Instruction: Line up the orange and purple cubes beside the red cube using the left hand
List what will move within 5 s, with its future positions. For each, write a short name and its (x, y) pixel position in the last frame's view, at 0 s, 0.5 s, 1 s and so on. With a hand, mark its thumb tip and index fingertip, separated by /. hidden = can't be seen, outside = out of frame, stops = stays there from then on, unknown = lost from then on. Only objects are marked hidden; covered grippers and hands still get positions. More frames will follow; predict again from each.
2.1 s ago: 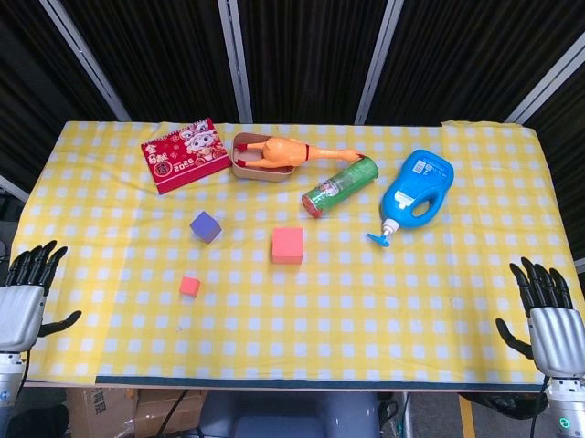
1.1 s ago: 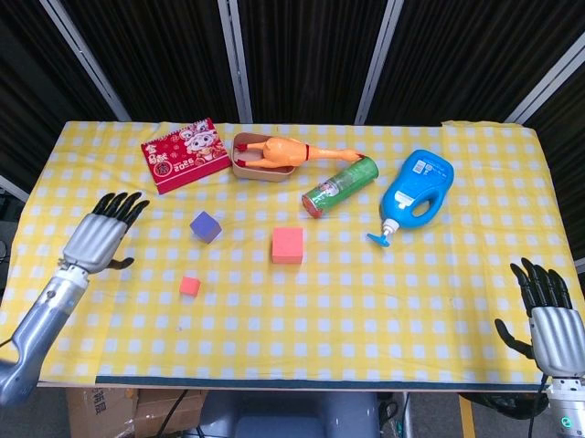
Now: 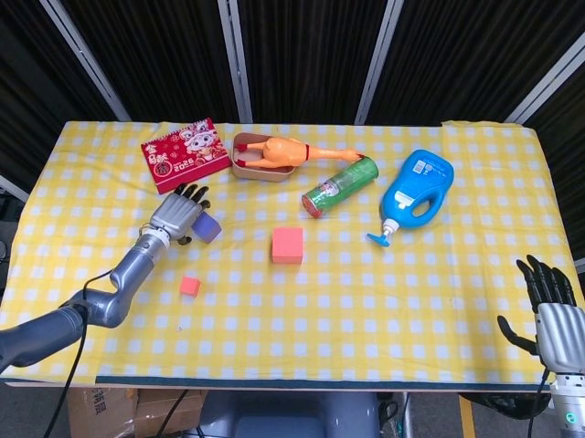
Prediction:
purple cube: (206, 227) (209, 230) (219, 230) (242, 242) (255, 245) (258, 247) (260, 245) stops
left robot hand: (190, 240)/(208, 204) (199, 238)/(212, 211) (211, 241)/(217, 213) (235, 253)/(239, 224) (248, 257)/(251, 228) (251, 259)/(255, 227) (247, 260)/(252, 222) (236, 262)/(243, 228) (235, 266)/(244, 239) (239, 270)/(248, 244) (239, 271)/(248, 246)

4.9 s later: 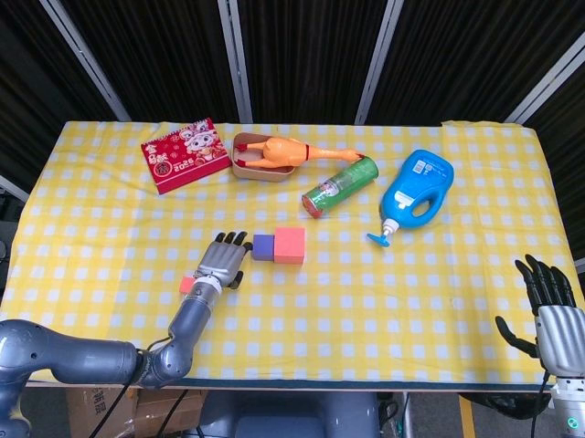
small orange cube: (190, 287) hidden (190, 287) (190, 287) (190, 286) (193, 271) (213, 250) (226, 245) (235, 247) (242, 247) (243, 247)
left robot hand: (241, 272)/(250, 247) (226, 274)/(236, 246) (197, 292)/(209, 257) (178, 297)/(187, 266) (184, 293)/(190, 271) (188, 278)/(192, 258) (208, 258)/(211, 238) (222, 254)/(225, 234) (232, 254)/(235, 235) (238, 256)/(242, 234) (236, 258)/(241, 231)

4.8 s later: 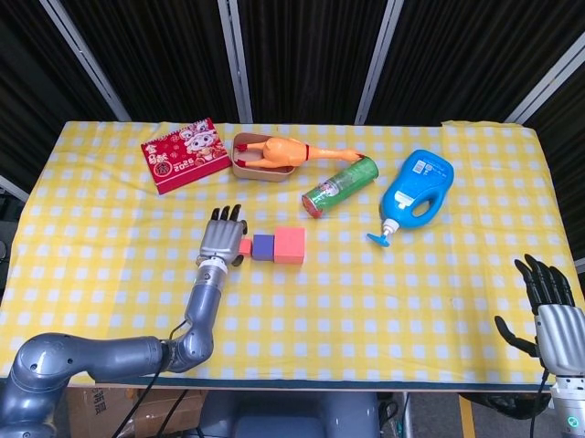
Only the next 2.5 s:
left robot hand: (241, 258)/(245, 232) (229, 258)/(234, 229) (218, 266)/(226, 244) (226, 267)/(233, 245) (228, 267)/(235, 245) (231, 269)/(239, 246)

